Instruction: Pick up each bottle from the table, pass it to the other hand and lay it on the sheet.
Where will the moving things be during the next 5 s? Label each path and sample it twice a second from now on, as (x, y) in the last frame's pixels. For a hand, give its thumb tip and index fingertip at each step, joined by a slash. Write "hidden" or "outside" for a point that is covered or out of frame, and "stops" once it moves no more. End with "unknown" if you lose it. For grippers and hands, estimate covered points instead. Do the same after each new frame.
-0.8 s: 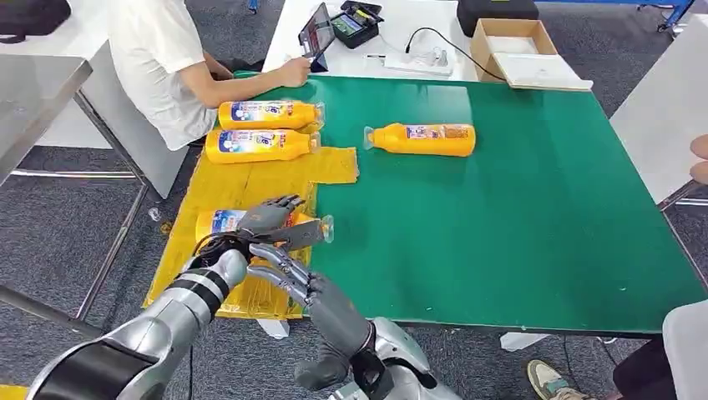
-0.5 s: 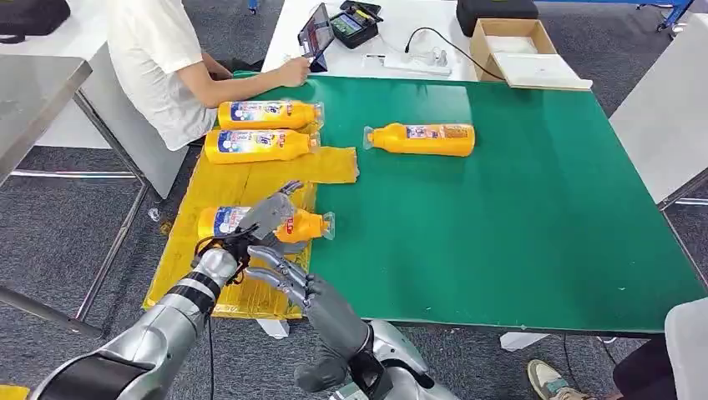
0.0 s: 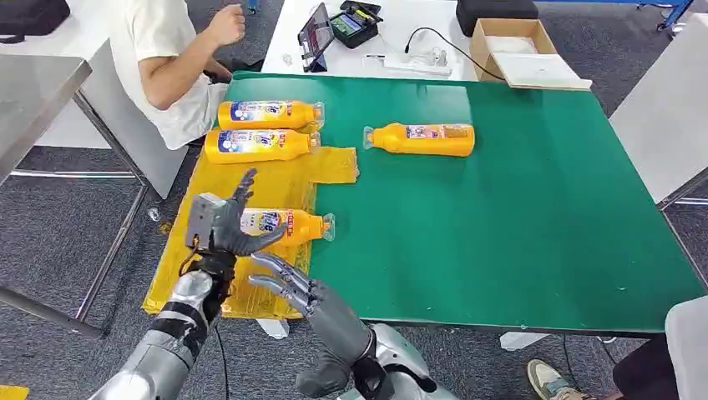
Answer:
orange detergent bottle: (263, 227) (263, 227) (263, 227) (263, 227) (261, 213) (259, 181) (258, 171) stops
orange detergent bottle: (423, 139) (424, 139) (426, 214) (426, 249) (420, 246) (415, 239) (404, 231) (388, 221) (367, 226) (300, 252) (300, 264)
left robot hand: (287, 227)/(256, 170) (260, 220)/(214, 175) (251, 249)/(195, 202) (247, 262)/(182, 214) (267, 264)/(209, 214) (285, 269)/(234, 219) (293, 267)/(245, 217) (296, 266)/(251, 216) (301, 277)/(255, 226) (328, 303)/(284, 247) (326, 298)/(296, 225)
right robot hand: (298, 383)/(252, 255) (292, 387)/(302, 236) (387, 306)/(429, 225) (436, 276)/(478, 221) (433, 272)/(460, 219) (428, 261)/(449, 212) (421, 257)/(435, 211) (407, 257)/(414, 215) (378, 266)/(390, 222) (325, 291)/(326, 232) (322, 307)/(319, 245)
human hand: (239, 11)/(242, 15) (371, 128)/(383, 133) (367, 194)/(380, 206) (359, 219)/(376, 227) (310, 203)/(316, 223) (297, 164)/(301, 183) (293, 130)/(301, 148) outside outside outside (246, 51)/(252, 57)

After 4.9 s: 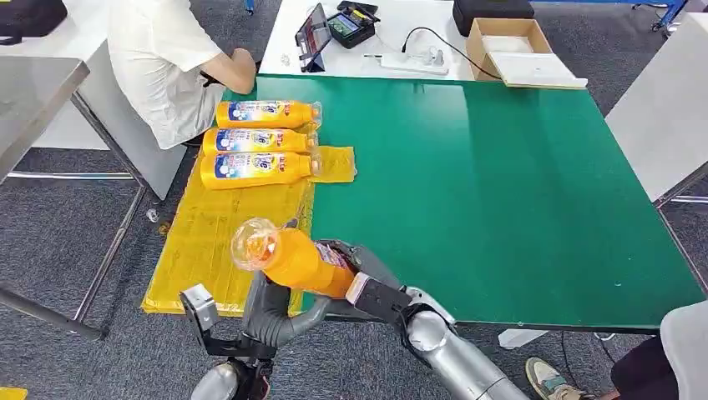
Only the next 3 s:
orange detergent bottle: (299, 262) (307, 272) (312, 278) (311, 276) (308, 269) (304, 260) (301, 250)
left robot hand: (326, 301)/(293, 222) (326, 290)/(309, 235) (329, 286)/(321, 244) (329, 283)/(321, 241) (322, 276)/(317, 234) (310, 271)/(315, 227) (299, 266)/(313, 220)
right robot hand: (322, 305)/(317, 242) (322, 314)/(326, 257) (323, 319)/(332, 265) (315, 320)/(321, 250) (307, 319)/(312, 232) (310, 319)/(317, 230) (313, 319)/(322, 227)

